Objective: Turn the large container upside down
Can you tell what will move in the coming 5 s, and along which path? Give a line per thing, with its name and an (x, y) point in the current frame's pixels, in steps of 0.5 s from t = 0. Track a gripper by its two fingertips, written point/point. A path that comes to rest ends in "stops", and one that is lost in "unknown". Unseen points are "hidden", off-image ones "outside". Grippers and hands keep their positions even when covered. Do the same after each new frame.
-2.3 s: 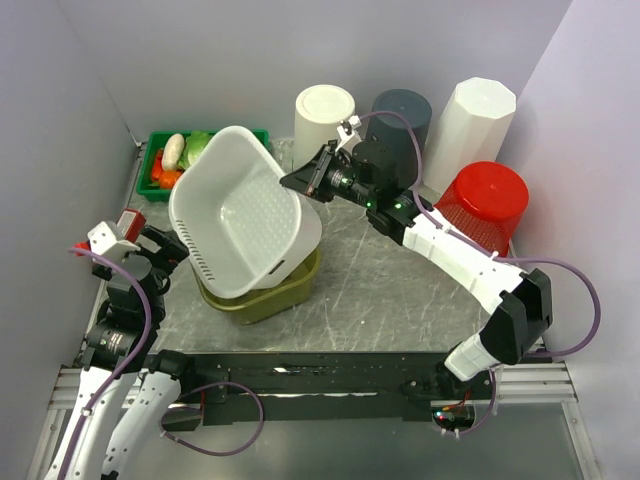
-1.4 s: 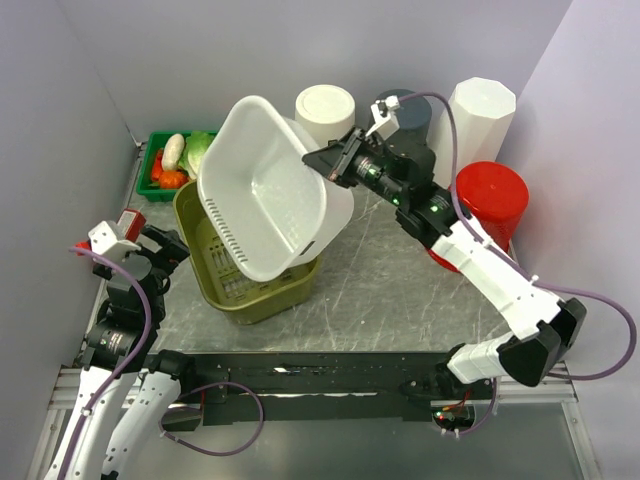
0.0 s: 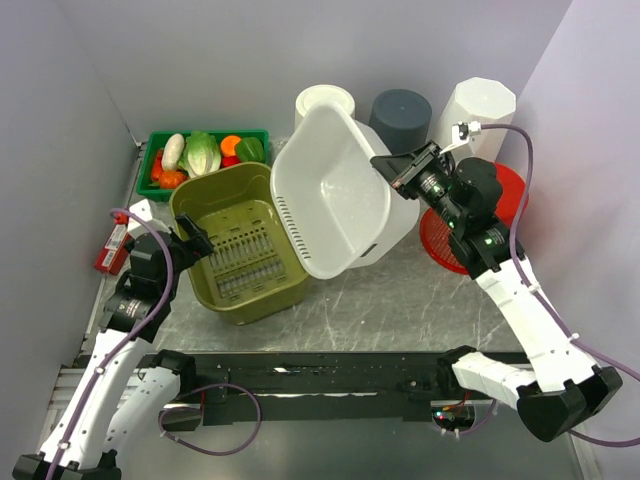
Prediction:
white plastic tub: (343, 192) (334, 198) (330, 205) (362, 218) (395, 231) (402, 242) (390, 246) (370, 239) (360, 236) (363, 236) (378, 235)
olive green basket: (241, 245) (228, 247) (215, 250) stops
robot's right gripper: (372, 159)/(373, 159) (349, 169)/(350, 170) (364, 171)/(365, 171) (398, 172)/(399, 173) (409, 187)/(410, 188) (410, 195)/(411, 195) (387, 209)/(388, 209) (363, 223)/(365, 222) (357, 224)/(359, 223) (354, 223)/(357, 222) (377, 221)/(380, 220)

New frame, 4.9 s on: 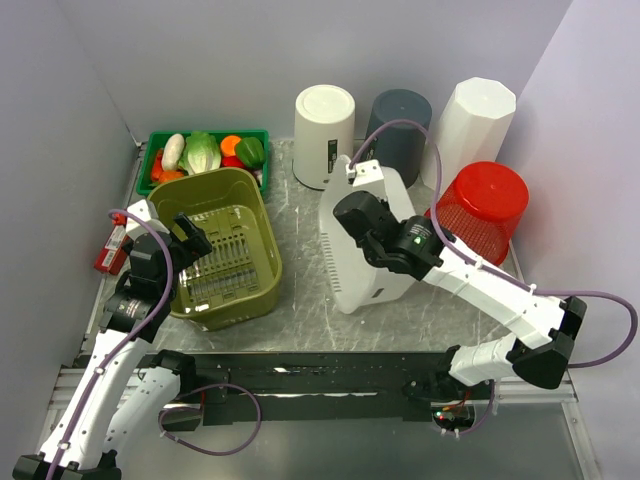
white plastic tub: (367, 235) (413, 236) (409, 229) (392, 222) (379, 223) (369, 230) (360, 238) (353, 244) (346, 246) (340, 251) (337, 256)
robot's right gripper: (368, 221)/(372, 220) (397, 217)/(401, 215) (378, 224)/(381, 222) (356, 236)/(358, 235) (338, 248)/(340, 247) (323, 265)/(324, 265) (313, 274)/(314, 273) (304, 282)/(305, 281) (295, 285)/(298, 283) (288, 290)/(294, 287) (284, 288)/(294, 283)

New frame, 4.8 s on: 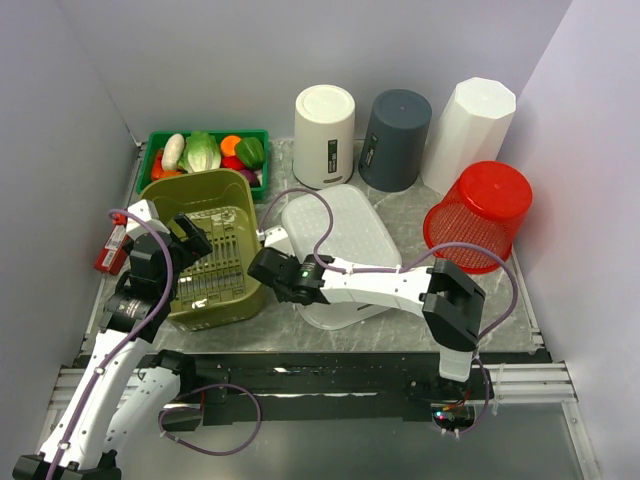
white plastic tub: (337, 256) (337, 256) (337, 256) (337, 256) (339, 255) (355, 254) (372, 255) (380, 256) stops
robot's right gripper: (283, 288)/(291, 284) (271, 267)/(303, 252) (278, 246)/(313, 234) (266, 229)/(301, 219) (286, 230)/(319, 220) (308, 214)/(342, 214) (334, 212)/(367, 219) (341, 210)/(375, 213) (305, 217)/(340, 213) (304, 227)/(337, 221) (305, 221)/(338, 215)

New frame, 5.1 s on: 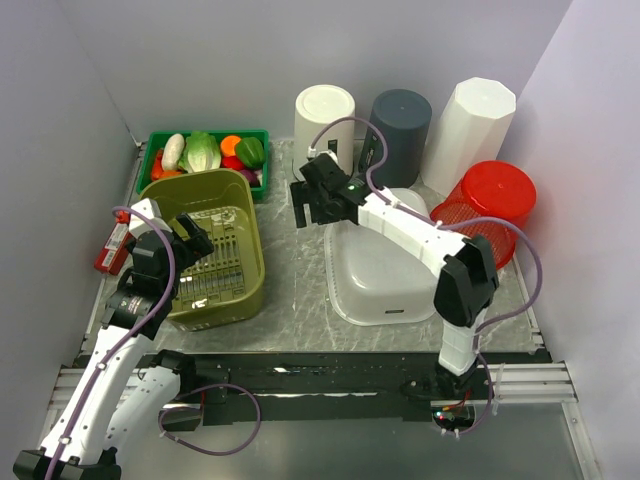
olive green basket: (205, 250) (205, 250) (205, 250) (204, 250) (208, 253) (220, 259) (227, 261) (232, 261) (237, 261) stops
robot's left gripper: (171, 247)/(203, 231) (159, 251)/(192, 232) (142, 262)/(174, 238) (136, 264)/(168, 238) (138, 263)/(170, 238) (137, 263)/(168, 238) (139, 262)/(170, 238) (141, 261)/(172, 237) (142, 260)/(173, 237) (149, 256)/(181, 234) (164, 255)/(186, 242)
robot's right gripper: (302, 221)/(336, 215) (273, 238)/(300, 234) (249, 270)/(275, 265) (258, 274)/(280, 268) (257, 269)/(280, 263) (283, 265)/(303, 261) (286, 261)/(312, 253) (276, 260)/(295, 253) (298, 265)/(307, 263) (295, 265)/(314, 262) (295, 258)/(316, 254)

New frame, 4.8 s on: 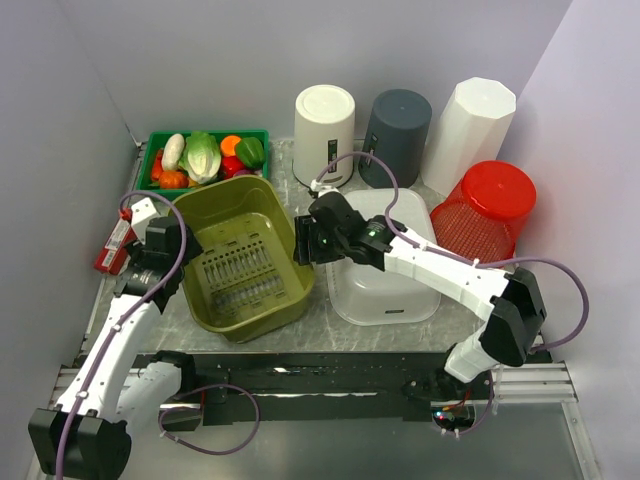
robot's left gripper: (159, 258)/(187, 242) (173, 251)/(186, 245) (176, 250)/(184, 246) (179, 256)/(207, 241) (186, 266)/(210, 247) (191, 269)/(205, 256) (192, 274)/(206, 258) (196, 269)/(201, 263) (198, 268)/(201, 265) (193, 262)/(196, 259) (187, 252)/(190, 250)
robot's right gripper: (295, 257)/(317, 254) (294, 262)/(315, 259) (295, 266)/(310, 263) (295, 269)/(310, 265) (297, 273)/(313, 269) (299, 276)/(315, 272) (296, 252)/(320, 245) (299, 243)/(314, 236) (309, 243)/(313, 242) (304, 245)/(308, 244) (297, 253)/(300, 252)

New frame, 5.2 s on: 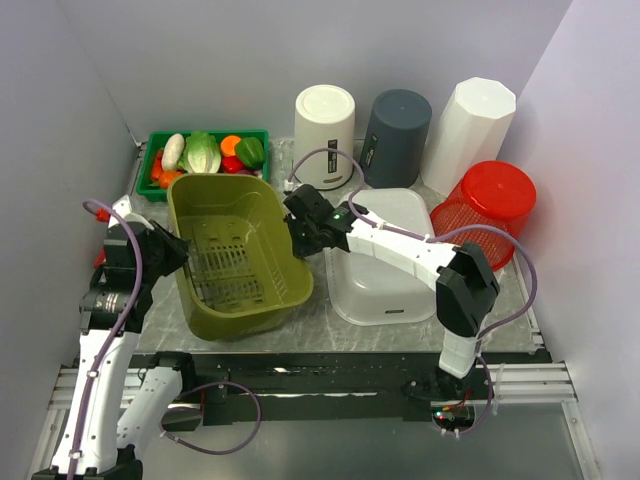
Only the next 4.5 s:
olive green basket: (236, 258) (222, 256) (217, 263) (217, 263) (217, 263) (217, 262) (221, 256) (235, 246) (242, 243) (245, 242)
robot's left gripper: (186, 245)/(190, 243) (205, 220)/(208, 218) (214, 232)/(227, 225) (177, 249)/(202, 231) (138, 267)/(169, 242) (136, 270)/(166, 245) (142, 272)/(172, 249) (182, 266)/(209, 255) (208, 277)/(231, 272) (221, 283)/(234, 279)
robot's right gripper: (294, 255)/(297, 254) (276, 288)/(279, 288) (274, 292)/(282, 290) (278, 255)/(298, 251) (251, 270)/(273, 260) (227, 276)/(247, 270) (227, 262)/(233, 262) (251, 241)/(255, 242) (262, 235)/(266, 235) (265, 234)/(268, 235)

